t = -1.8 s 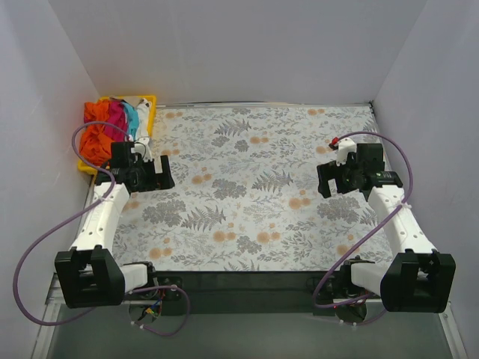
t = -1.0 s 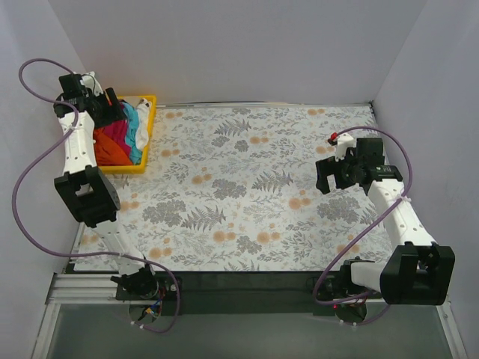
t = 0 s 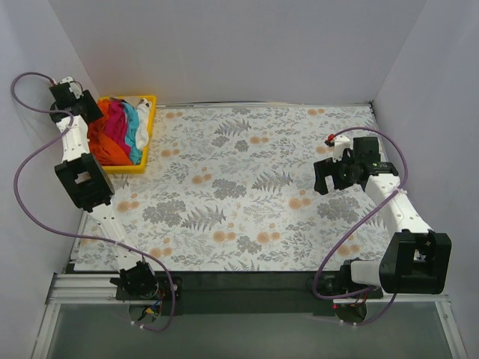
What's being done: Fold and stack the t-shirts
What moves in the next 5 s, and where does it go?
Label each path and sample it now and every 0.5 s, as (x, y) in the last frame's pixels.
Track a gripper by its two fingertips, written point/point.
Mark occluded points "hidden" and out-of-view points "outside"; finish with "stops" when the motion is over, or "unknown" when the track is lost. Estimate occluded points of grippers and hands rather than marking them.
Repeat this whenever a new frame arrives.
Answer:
orange t-shirt: (103, 137) (103, 137) (85, 102) (68, 61) (122, 91) (218, 141) (225, 175) (223, 184) (221, 189) (230, 187) (254, 181)
robot's left gripper: (88, 120)/(100, 114) (97, 117)/(100, 116) (68, 84)/(70, 83) (12, 8)/(16, 7) (96, 26)/(99, 26) (212, 88)/(214, 89) (173, 143)/(186, 147) (169, 170)/(184, 172) (190, 176)/(207, 179) (208, 172)/(209, 172) (207, 130)/(208, 130)
robot's right gripper: (316, 188)/(339, 179) (316, 189)/(339, 181) (316, 189)/(339, 180) (316, 187)/(340, 179) (318, 181)/(342, 172) (321, 174)/(346, 166) (320, 176)/(343, 167) (294, 179)/(309, 172) (259, 182)/(272, 175) (264, 189)/(265, 188) (301, 188)/(302, 188)

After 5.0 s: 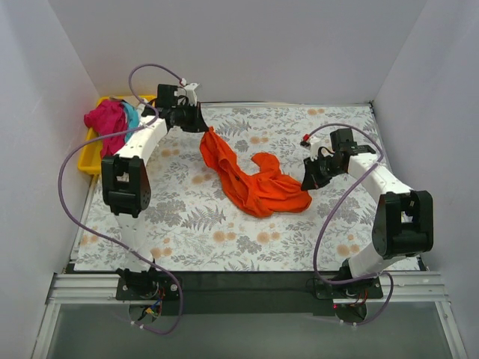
orange t-shirt: (254, 181) (255, 180) (256, 179) (257, 179) (258, 179) (259, 178) (261, 178) (263, 178) (263, 178) (257, 189) (251, 206)
robot's left gripper: (207, 130)/(208, 130) (194, 145)/(208, 144) (227, 189)/(238, 190) (239, 198)/(251, 198) (234, 200)/(245, 200) (241, 199)/(246, 199) (221, 190)/(229, 191) (235, 201)/(249, 200) (247, 200)/(248, 200) (191, 200)/(192, 200) (158, 218)/(171, 221)
robot's right gripper: (301, 188)/(302, 188) (298, 194)/(299, 193) (297, 186)/(297, 186) (296, 184)/(297, 184) (297, 184)/(297, 184) (297, 185)/(298, 184) (304, 180)/(305, 179) (303, 183)/(304, 182) (304, 185)/(305, 185) (323, 188)/(324, 188) (332, 232)/(343, 219)

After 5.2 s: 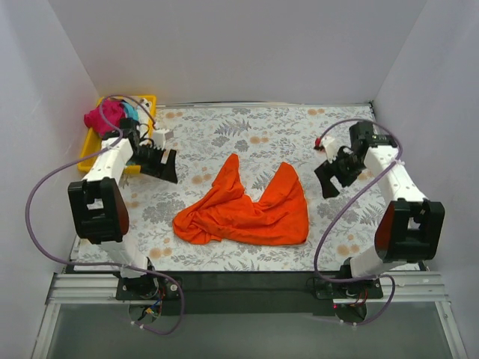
orange t-shirt: (249, 212) (249, 212) (249, 212) (255, 204) (255, 198) (253, 194) (253, 194) (253, 194) (253, 194) (257, 181) (261, 151)
robot's left gripper: (163, 179)/(178, 183) (213, 159)/(228, 163) (225, 155)/(240, 159) (231, 158)/(233, 158) (187, 124)/(189, 125) (181, 212)/(188, 221) (191, 183)/(198, 189) (198, 196)/(204, 202) (204, 204)/(208, 208) (201, 172)/(202, 173) (184, 107)/(186, 108)
robot's right gripper: (324, 197)/(338, 183) (287, 162)/(300, 154) (284, 167)/(291, 164) (300, 168)/(301, 168) (344, 153)/(346, 152) (339, 196)/(340, 196) (337, 197)/(338, 197) (337, 198)/(338, 197) (337, 197)/(338, 196) (345, 175)/(346, 175) (369, 107)/(370, 106)

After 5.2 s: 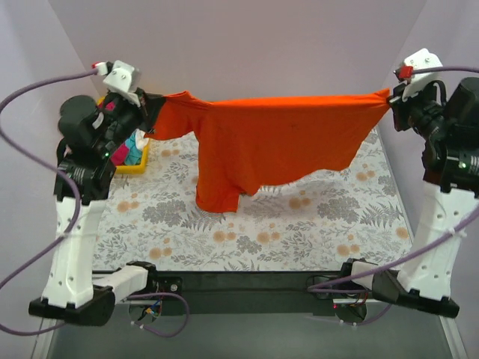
orange t-shirt: (262, 138) (278, 151) (285, 197) (271, 194) (266, 183) (266, 180) (266, 180) (262, 191) stops
robot's left gripper: (161, 95)/(164, 96) (99, 116)/(103, 118) (153, 120)/(156, 121) (190, 146)/(192, 146) (200, 130)/(201, 131) (185, 130)/(193, 132) (205, 194)/(211, 197) (181, 203)/(188, 207) (188, 150)/(196, 153) (198, 140)/(206, 140) (206, 141)/(209, 141)
robot's right gripper: (388, 97)/(390, 96) (451, 100)/(455, 99) (399, 99)/(402, 98) (341, 128)/(342, 128) (339, 119)/(341, 118) (339, 129)/(350, 122) (336, 179)/(339, 176) (346, 209)/(348, 206) (336, 159)/(342, 154) (323, 148)/(334, 144) (322, 147)/(333, 143)

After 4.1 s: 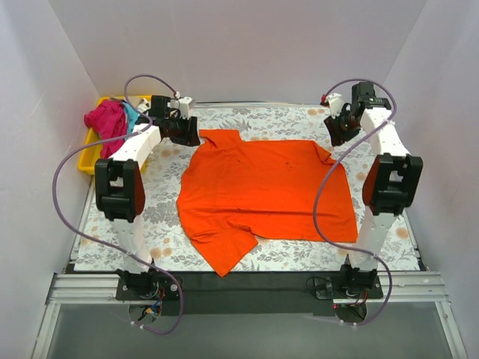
robot's left gripper: (191, 142)/(200, 143) (199, 139)/(207, 139) (205, 141)/(207, 141) (190, 134)/(194, 134) (188, 127)/(199, 128) (204, 151)/(214, 153) (204, 153)/(214, 155) (203, 153)/(214, 155) (202, 158)/(212, 160) (201, 157)/(211, 159) (198, 149)/(208, 150)
robot's right gripper: (332, 145)/(339, 140) (323, 147)/(334, 143) (323, 146)/(332, 143) (325, 145)/(333, 142) (326, 141)/(334, 138) (322, 149)/(330, 146) (327, 150)/(332, 149) (327, 150)/(332, 149) (329, 152)/(330, 152) (342, 139)/(343, 139) (338, 129)/(352, 121)

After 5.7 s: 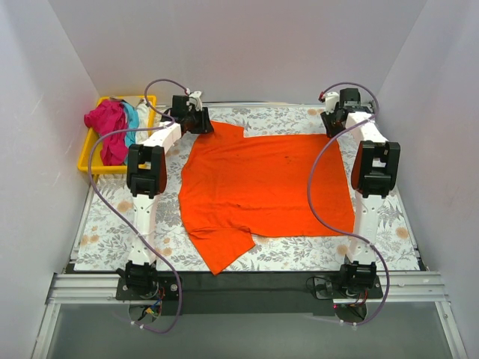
robot's left gripper: (207, 129)/(213, 129) (205, 125)/(213, 125) (202, 113)/(216, 114) (202, 129)/(215, 129) (199, 135)/(210, 136) (200, 136)/(207, 136) (198, 128)/(207, 128) (202, 124)/(213, 124) (203, 123)/(214, 123) (209, 121)/(215, 121) (212, 115)/(214, 115)
robot's right gripper: (328, 136)/(334, 133) (326, 138)/(332, 136) (331, 127)/(343, 124) (328, 132)/(339, 129) (328, 134)/(336, 132) (330, 133)/(331, 132) (329, 133)/(333, 132) (329, 134)/(336, 131) (328, 133)/(336, 130) (331, 132)/(332, 132) (331, 131)/(332, 131)

